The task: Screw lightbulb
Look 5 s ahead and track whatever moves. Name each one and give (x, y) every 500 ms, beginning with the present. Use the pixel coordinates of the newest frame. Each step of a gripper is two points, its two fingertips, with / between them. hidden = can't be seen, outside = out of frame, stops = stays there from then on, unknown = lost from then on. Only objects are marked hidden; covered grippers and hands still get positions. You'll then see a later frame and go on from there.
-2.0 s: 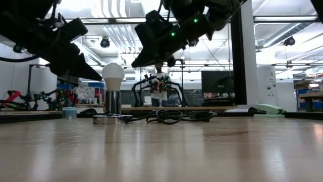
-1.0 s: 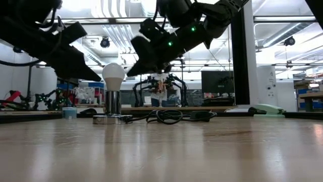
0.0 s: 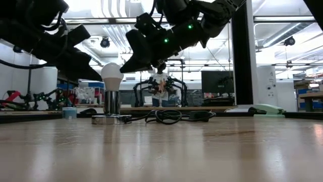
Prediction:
robot's left gripper: (103, 79)/(103, 79) (102, 76)/(102, 76) (103, 74)/(103, 74) (96, 85)/(96, 85) (102, 76)/(102, 76) (98, 81)/(98, 81) (98, 81)/(98, 81) (100, 75)/(100, 75) (96, 81)/(96, 81) (99, 77)/(99, 77) (99, 74)/(99, 74)
robot's right gripper: (121, 71)/(121, 71) (126, 75)/(127, 75) (120, 71)/(120, 71) (128, 78)/(128, 78) (124, 74)/(124, 74) (123, 75)/(123, 75) (129, 79)/(129, 79) (123, 74)/(123, 74) (123, 74)/(123, 74) (124, 73)/(124, 73) (120, 71)/(121, 71)

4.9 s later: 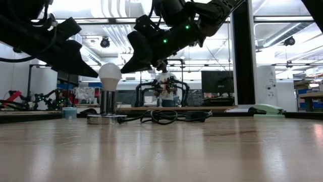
robot's left gripper: (99, 75)/(99, 75) (98, 76)/(98, 76) (89, 93)/(89, 93) (90, 92)/(91, 92) (102, 71)/(103, 71) (102, 72)/(102, 72) (102, 73)/(102, 73) (101, 76)/(101, 76) stops

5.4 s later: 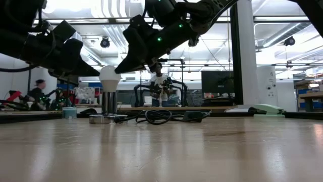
white light bulb: (110, 78) (110, 78) (110, 78) (110, 78) (110, 78) (110, 78) (111, 78) (112, 78) (114, 79) (117, 80) (121, 81)
chrome lamp base with cord: (109, 110) (109, 110) (109, 110) (109, 110) (109, 110) (110, 110) (110, 110) (111, 110) (113, 110) (116, 110) (120, 110)
robot's left gripper: (99, 74)/(99, 74) (99, 74)/(99, 74) (100, 72)/(101, 72) (101, 67)/(102, 66) (96, 51)/(96, 51) (103, 75)/(103, 75) (105, 76)/(105, 76) (106, 76)/(106, 76) (107, 76)/(107, 76) stops
robot's right gripper: (116, 71)/(116, 71) (117, 70)/(117, 70) (131, 72)/(131, 72) (134, 71)/(134, 71) (125, 56)/(125, 56) (120, 58)/(120, 58) (115, 66)/(115, 66) (113, 69)/(113, 69) (115, 73)/(115, 73) (117, 75)/(117, 75) (120, 80)/(120, 80)

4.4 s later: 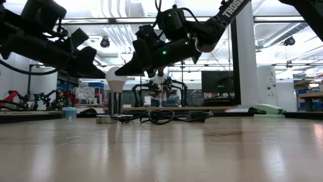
white light bulb: (116, 79) (120, 80) (122, 81) (122, 81) (123, 81) (124, 81) (128, 81) (131, 80) (132, 81) (134, 81) (135, 81)
chrome lamp base with cord: (115, 110) (119, 110) (122, 110) (122, 110) (123, 110) (124, 110) (128, 110) (132, 110) (133, 110) stops
robot's left gripper: (107, 77)/(107, 77) (108, 79)/(108, 79) (105, 79)/(105, 79) (109, 83)/(109, 83) (117, 80)/(117, 80) (118, 79)/(118, 79) (119, 83)/(119, 83) (118, 82)/(118, 82) (123, 79)/(123, 79) (126, 80)/(126, 80) (127, 80)/(127, 80)
robot's right gripper: (117, 75)/(117, 75) (120, 80)/(121, 80) (119, 78)/(119, 78) (119, 67)/(119, 67) (131, 75)/(131, 75) (133, 78)/(134, 78) (137, 83)/(137, 83) (144, 85)/(144, 85) (145, 65)/(145, 65) (142, 73)/(142, 73) (143, 76)/(143, 76)

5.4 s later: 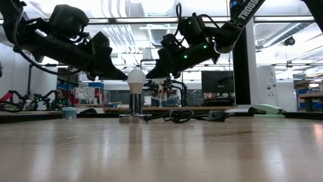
robot's left gripper: (128, 79)/(128, 79) (122, 75)/(122, 75) (131, 78)/(131, 78) (125, 85)/(125, 85) (120, 82)/(120, 82) (128, 77)/(128, 77) (132, 79)/(132, 79) (125, 78)/(125, 78) (133, 77)/(133, 77) (126, 80)/(126, 80) (131, 76)/(131, 76)
robot's right gripper: (145, 77)/(145, 77) (146, 69)/(146, 69) (142, 78)/(142, 78) (148, 85)/(148, 85) (149, 80)/(149, 80) (144, 73)/(144, 73) (149, 79)/(149, 79) (148, 81)/(148, 81) (147, 78)/(147, 78) (151, 80)/(151, 80) (146, 73)/(146, 73)

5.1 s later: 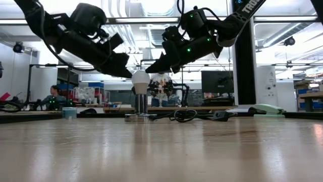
robot's right gripper: (146, 71)/(146, 71) (149, 76)/(149, 76) (153, 84)/(153, 84) (146, 74)/(146, 74) (147, 78)/(147, 78) (149, 81)/(149, 81) (152, 85)/(152, 85) (150, 79)/(150, 79) (151, 81)/(151, 81) (155, 85)/(155, 85) (152, 77)/(152, 77)

